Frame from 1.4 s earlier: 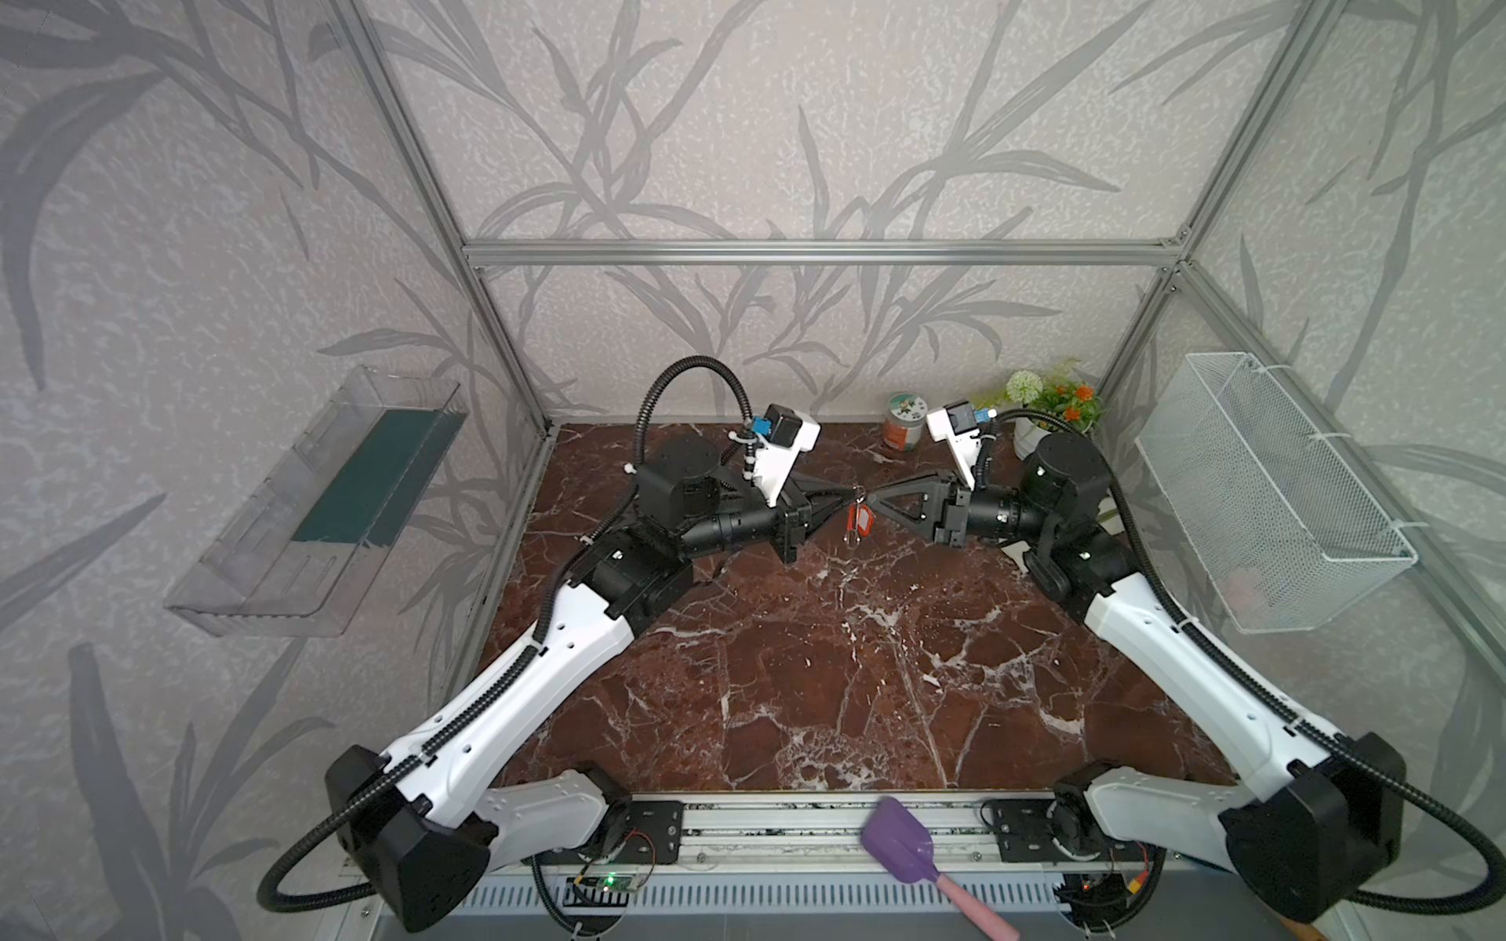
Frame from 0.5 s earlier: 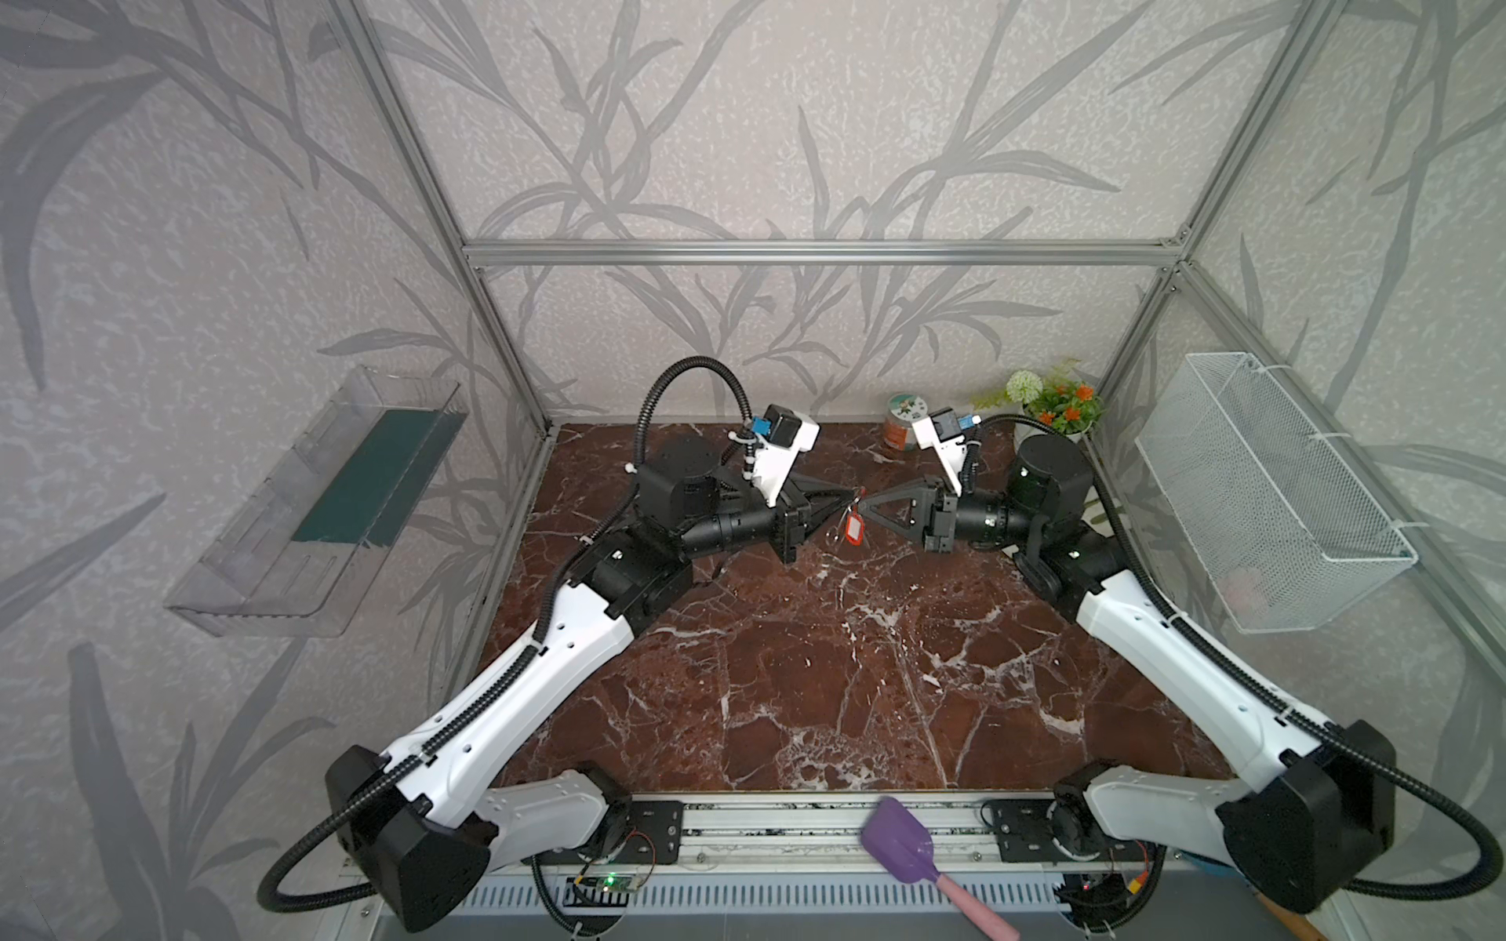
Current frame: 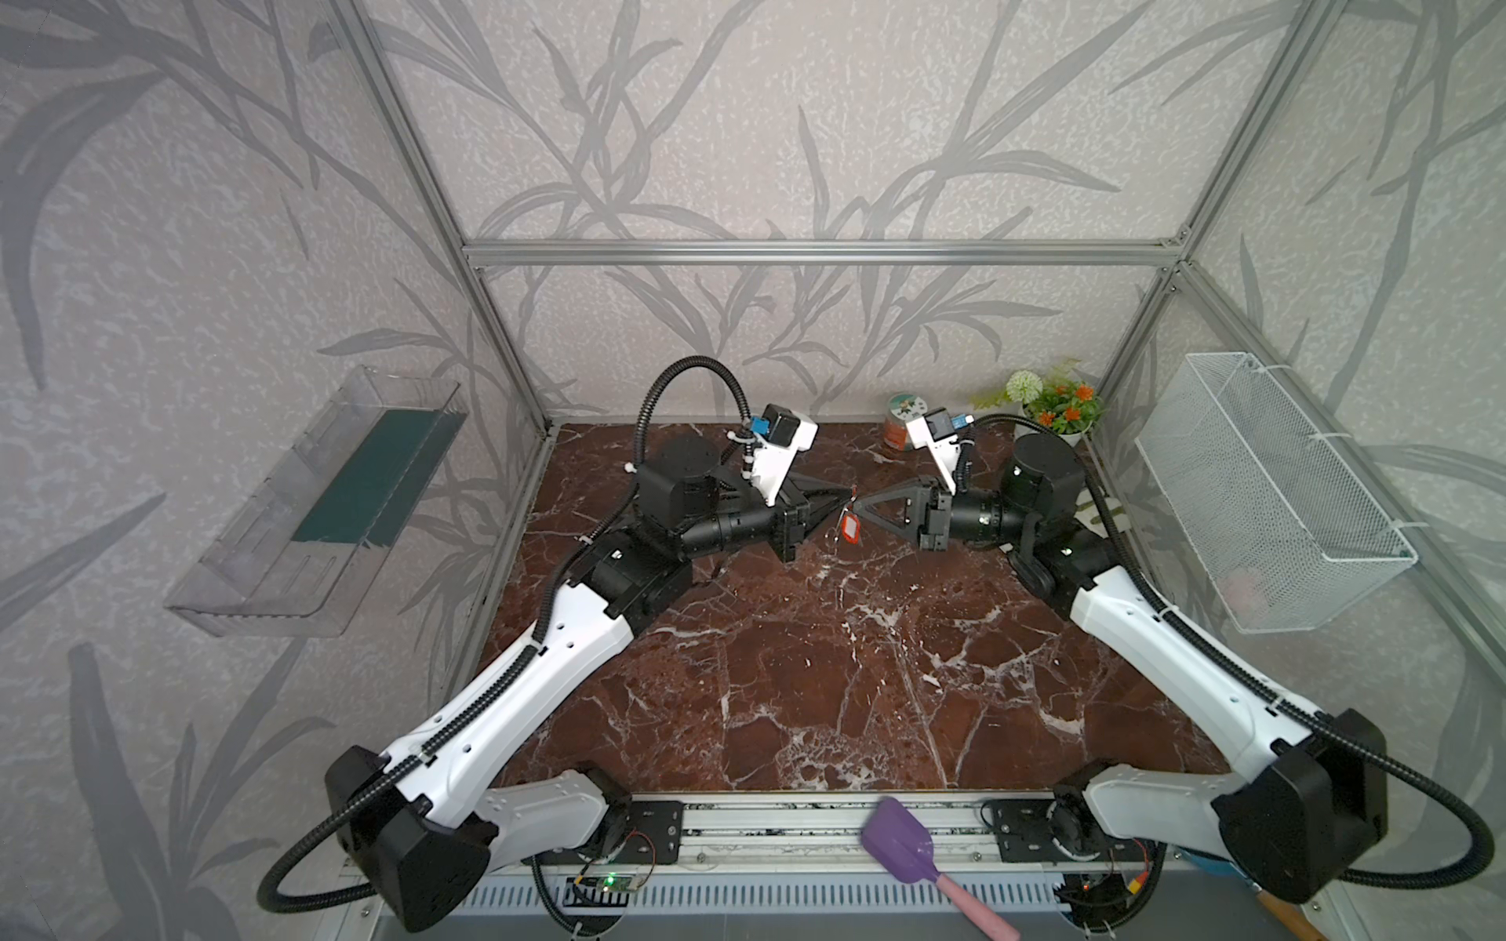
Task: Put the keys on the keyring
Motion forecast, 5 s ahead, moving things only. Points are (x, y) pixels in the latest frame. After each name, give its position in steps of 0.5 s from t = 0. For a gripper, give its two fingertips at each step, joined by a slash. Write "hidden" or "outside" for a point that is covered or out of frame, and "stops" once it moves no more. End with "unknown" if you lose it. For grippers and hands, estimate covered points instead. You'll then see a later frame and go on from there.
large metal keyring with red handle: (840, 520) (842, 519) (843, 518) (845, 518) (844, 518) (842, 518) (846, 540) (850, 563) (852, 573) (851, 574) (851, 555)
key with red tag: (850, 522) (850, 521) (851, 519) (852, 518) (857, 519) (861, 520) (862, 540) (863, 561) (863, 570) (861, 572) (864, 552)
robot's left gripper: (850, 494)/(851, 495) (851, 492)/(852, 493) (853, 488)/(854, 489) (855, 489)/(856, 490) (855, 491)/(857, 492) (853, 491)/(854, 492) (842, 501)/(850, 511) (844, 529)/(850, 538) (852, 544)/(856, 551) stops
robot's right gripper: (852, 508)/(852, 507) (857, 512)/(857, 509) (875, 499)/(877, 493) (858, 503)/(859, 496) (859, 497)/(860, 492) (857, 499)/(857, 498) (867, 510)/(867, 509) (861, 550)/(861, 549) stops

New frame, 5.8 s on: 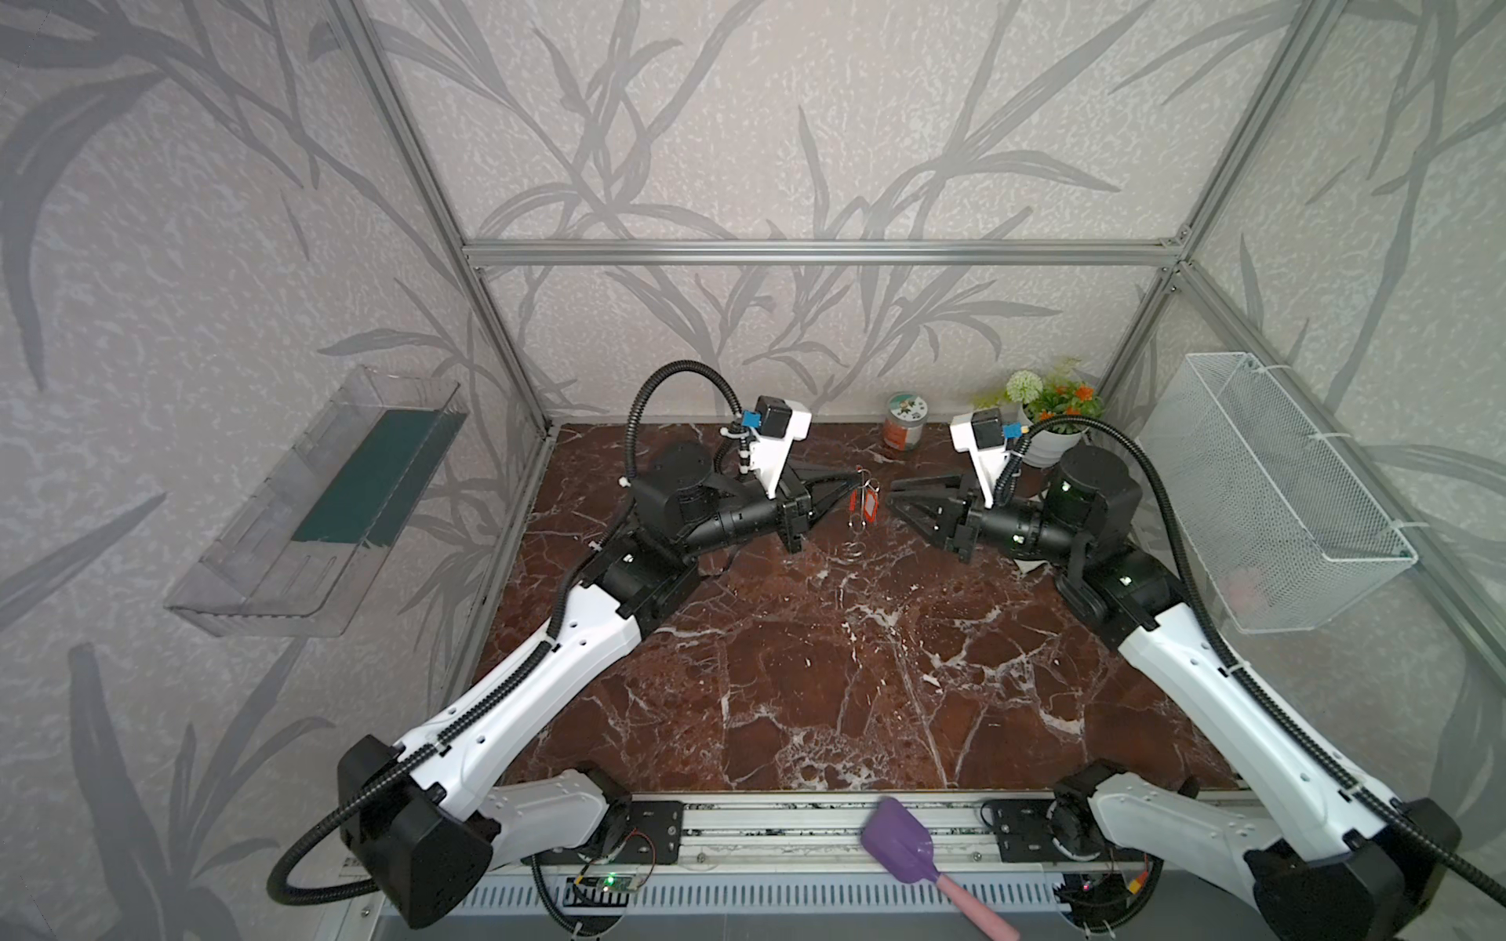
robot's right gripper: (886, 497)/(891, 486) (882, 469)/(885, 461) (881, 459)/(882, 453) (878, 458)/(879, 456) (880, 458)/(880, 455) (880, 458)/(880, 458) (876, 464)/(876, 464) (874, 470)/(874, 470) (871, 473)/(871, 472) (865, 489)/(864, 487) (894, 494)/(897, 488)

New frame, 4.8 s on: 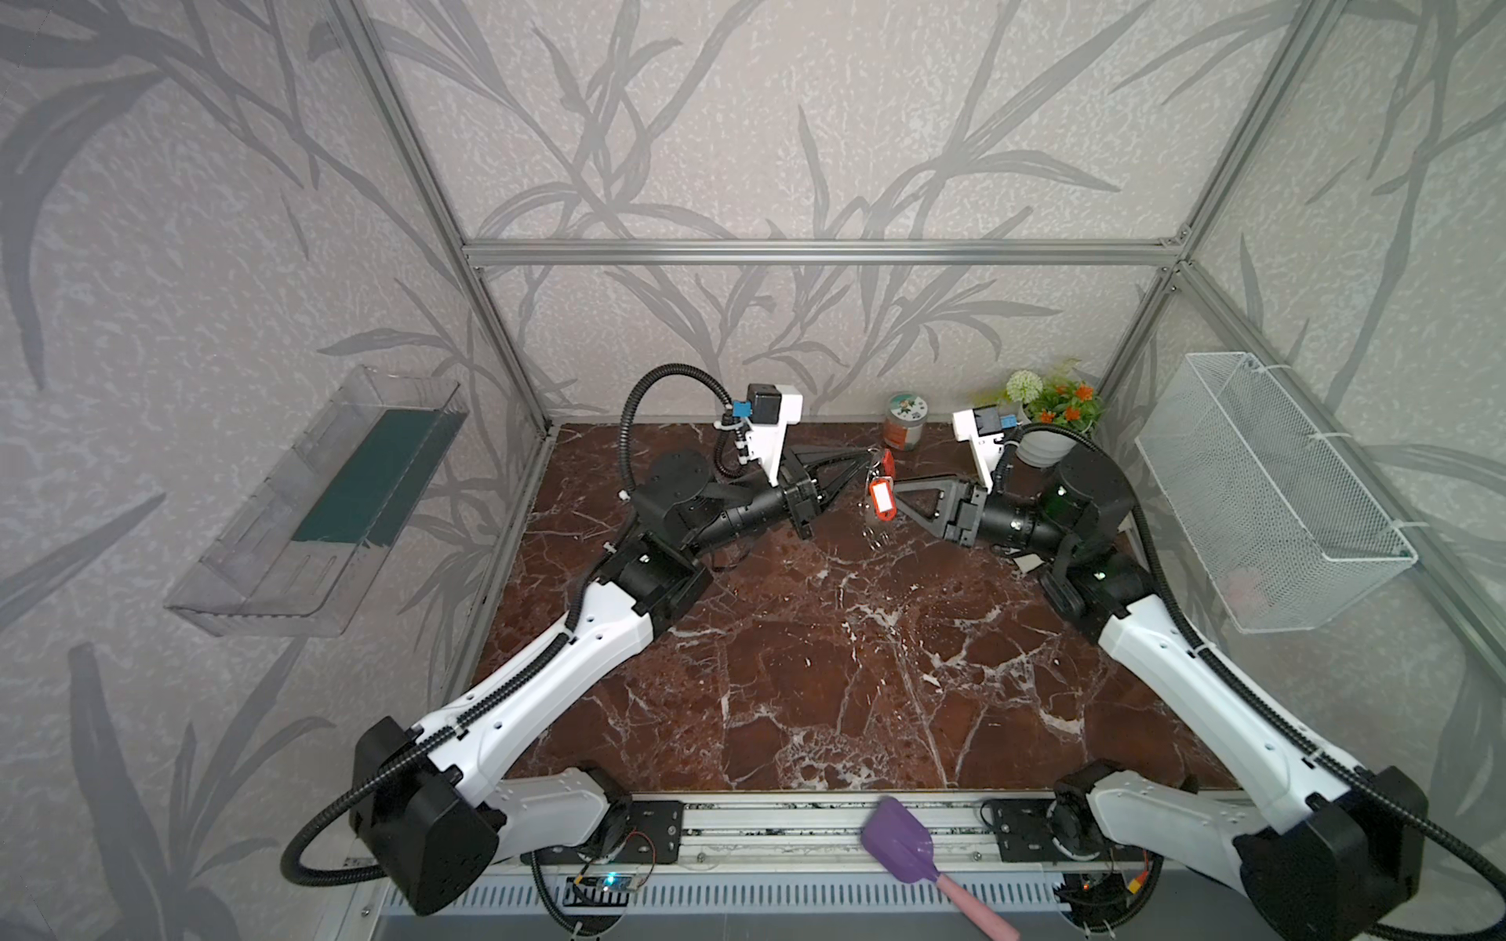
large metal keyring with red handle: (873, 487) (861, 487) (858, 487) (855, 489) (858, 489) (855, 512) (859, 510) (864, 496) (864, 499) (852, 495) (840, 491)
key with red tag: (880, 494) (879, 490) (872, 491) (868, 485) (868, 491) (870, 494) (873, 499) (882, 487) (882, 494) (865, 488) (848, 481)
robot's left gripper: (866, 454)/(867, 455) (865, 453)/(866, 454) (867, 456)/(868, 457) (869, 456)/(870, 457) (870, 456)/(871, 457) (872, 462)/(873, 463) (872, 464)/(873, 465) (872, 463)/(873, 464) (872, 462)/(873, 463) (869, 463)/(870, 464) (832, 448)/(834, 449)
robot's right gripper: (883, 491)/(884, 488) (891, 498)/(896, 487) (877, 494)/(886, 480) (867, 493)/(872, 486) (870, 486)/(871, 485) (872, 486)/(873, 485) (871, 499)/(872, 497) (873, 505)/(880, 495) (897, 482)/(904, 472) (883, 464)/(889, 457) (906, 455)/(913, 448)

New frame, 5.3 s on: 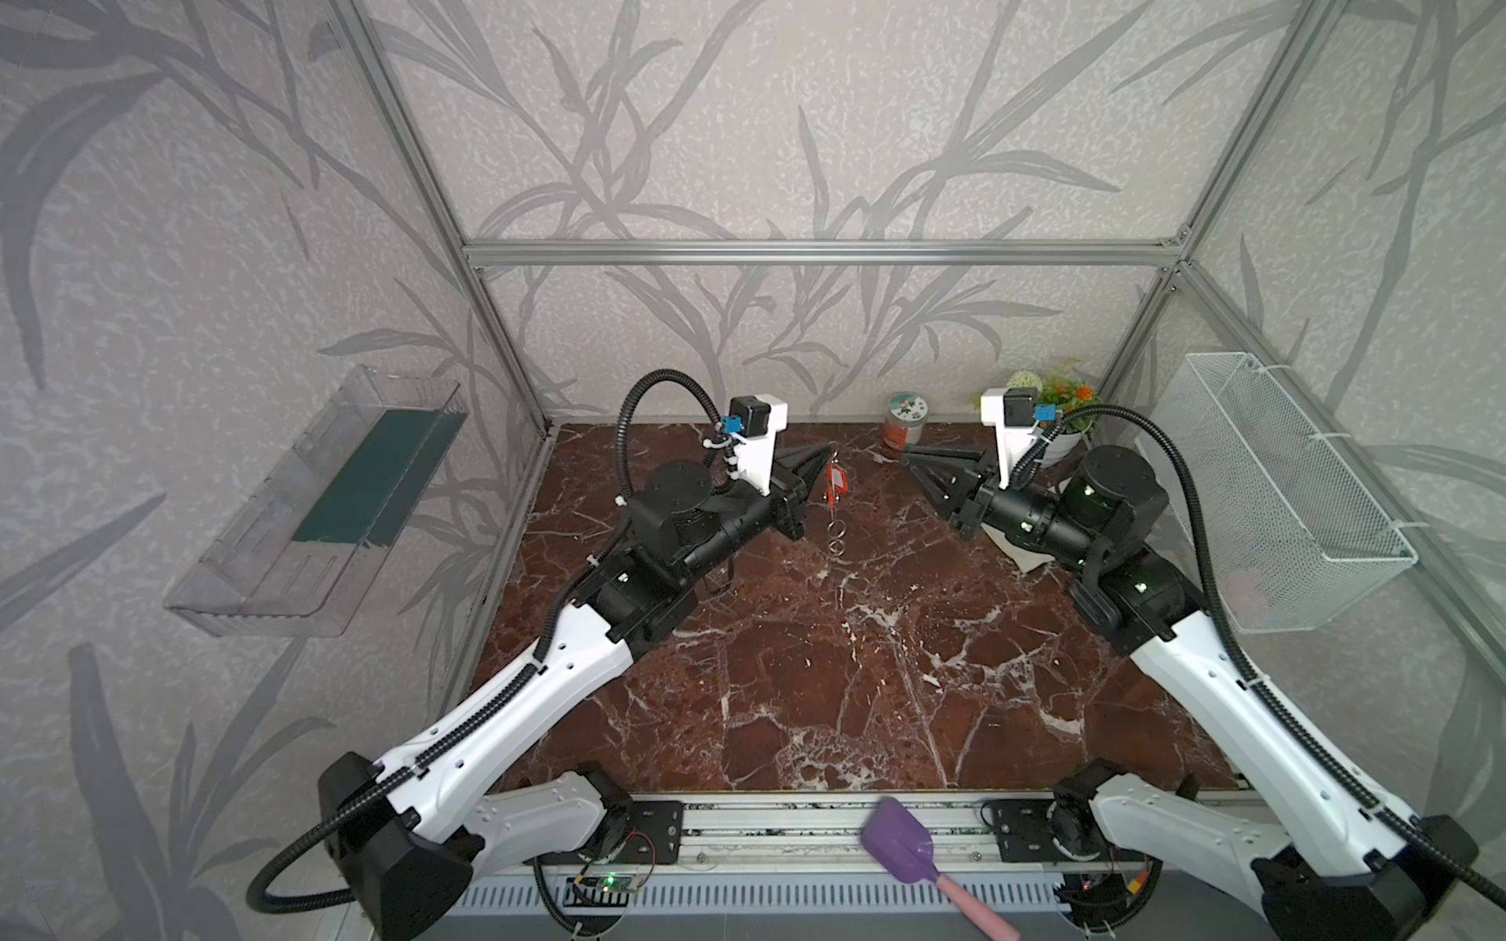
large metal keyring with red handle: (833, 489) (840, 492) (847, 495) (848, 498) (846, 500) (847, 503) (847, 507) (845, 516) (850, 516) stops
key with red tag: (838, 478) (847, 482) (855, 487) (854, 492) (858, 488) (863, 490) (860, 495) (861, 502) (868, 502) (875, 500) (884, 503)
robot's left gripper: (828, 449)/(829, 450) (847, 460)/(849, 461) (851, 461)/(853, 462) (854, 463)/(855, 464) (855, 464)/(857, 465) (857, 466)/(858, 467) (859, 469)/(861, 470) (859, 475)/(860, 476) (852, 478)/(853, 479) (858, 489)/(859, 491) (857, 493)/(858, 494)
robot's right gripper: (902, 458)/(909, 452) (871, 468)/(875, 463) (867, 483)/(872, 475) (865, 493)/(873, 483) (853, 504)/(861, 494) (857, 498)/(858, 496) (859, 496)/(860, 495) (861, 501)/(862, 499) (872, 501)/(873, 499) (879, 495)/(880, 494) (889, 503)/(891, 501)

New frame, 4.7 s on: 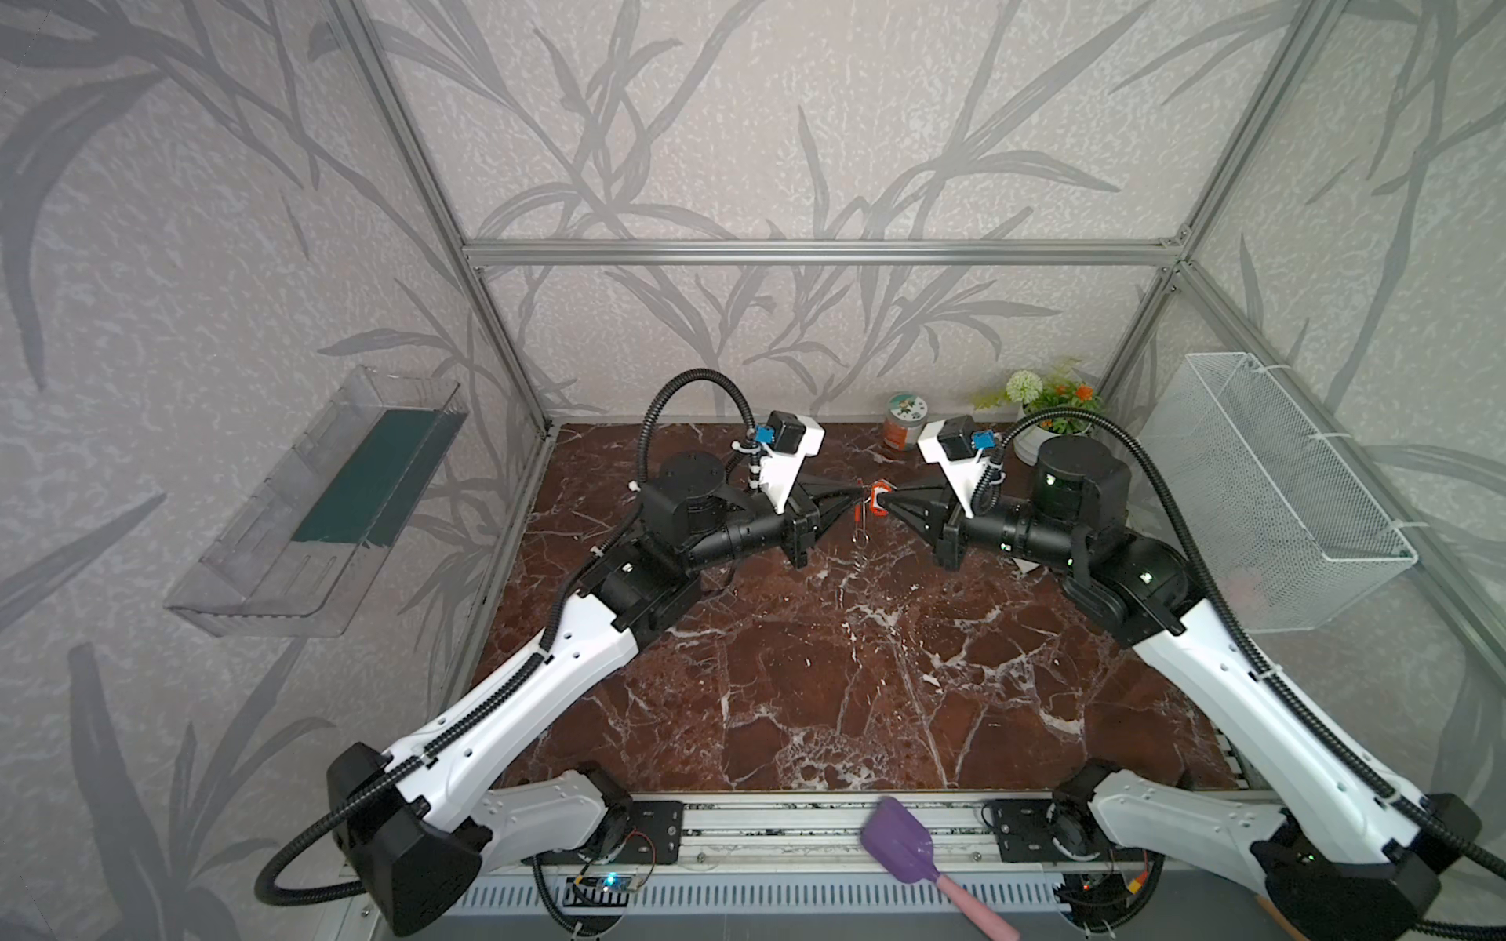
large metal keyring with red handle: (861, 520) (856, 525) (850, 529) (868, 512) (858, 515) (819, 483) (800, 491) (799, 511) (820, 519) (833, 538) (840, 548)
key with red tag: (878, 499) (887, 506) (882, 496) (880, 493) (855, 484) (815, 469) (819, 489) (832, 504) (853, 524) (867, 560) (875, 579)
robot's left gripper: (858, 489)/(859, 491) (857, 494)/(859, 495) (858, 489)/(859, 490) (834, 471)/(854, 489) (763, 461)/(808, 485) (710, 482)/(771, 507) (688, 500)/(751, 523) (692, 505)/(755, 528) (696, 508)/(758, 531) stops
robot's right gripper: (882, 495)/(883, 493) (891, 504)/(892, 502) (884, 495)/(885, 493) (883, 491)/(884, 489) (850, 489)/(851, 487) (800, 454)/(802, 453) (796, 471)/(798, 470) (836, 501)/(838, 500) (858, 525)/(859, 524) (879, 580)/(881, 578) (890, 595)/(910, 586)

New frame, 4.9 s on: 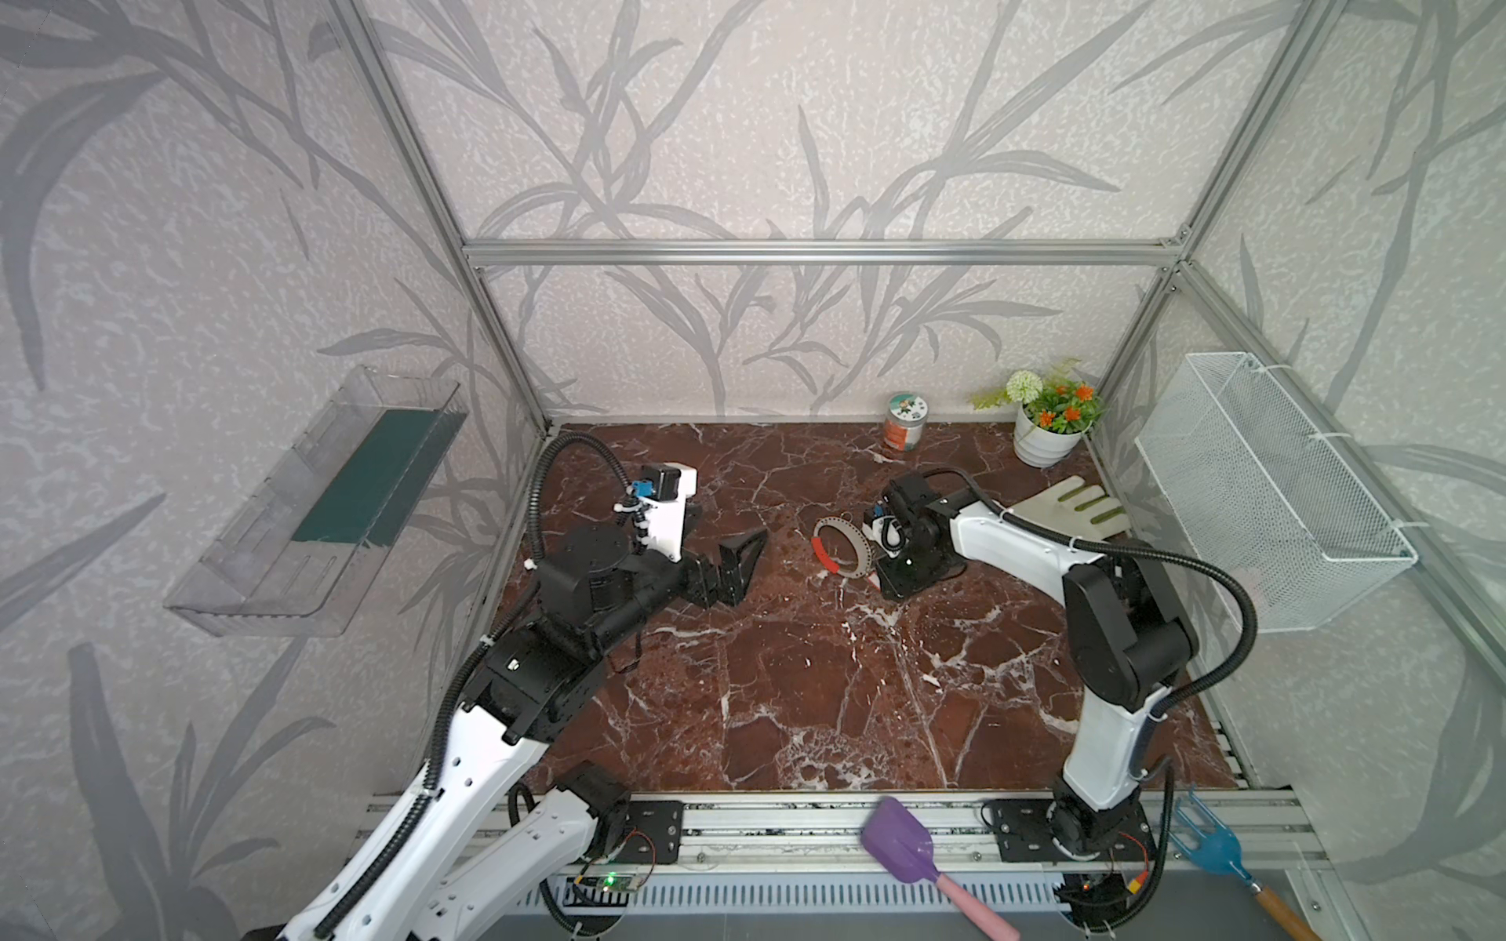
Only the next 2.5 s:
robot's left gripper: (704, 509)/(764, 532) (702, 507)/(764, 526) (651, 524)/(719, 527) (593, 560)/(655, 557) (589, 555)/(648, 548) (585, 551)/(643, 542)
robot's right gripper: (884, 595)/(901, 587) (910, 585)/(937, 577) (955, 579)/(1015, 579) (991, 549)/(1053, 556) (980, 550)/(1039, 551) (975, 547)/(1033, 546)

